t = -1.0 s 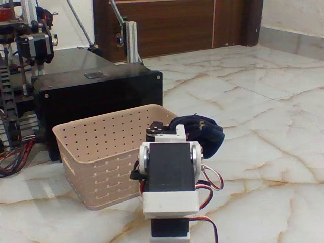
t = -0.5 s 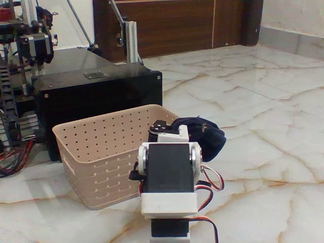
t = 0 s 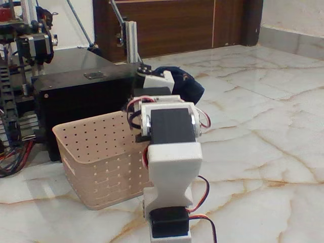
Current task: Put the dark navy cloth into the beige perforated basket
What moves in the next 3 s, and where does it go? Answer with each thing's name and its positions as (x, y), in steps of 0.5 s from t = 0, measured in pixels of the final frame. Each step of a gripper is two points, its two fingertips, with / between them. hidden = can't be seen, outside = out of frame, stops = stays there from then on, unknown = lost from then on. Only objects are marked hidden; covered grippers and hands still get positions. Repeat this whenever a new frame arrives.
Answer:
dark navy cloth: (180, 87) hidden hidden (123, 158) stops
robot gripper: (169, 79)/(161, 77) (127, 70)/(120, 69) (130, 83)/(120, 82) (133, 95)/(120, 94) (155, 98)/(144, 97) (169, 117)/(160, 115) (172, 128)/(164, 128)

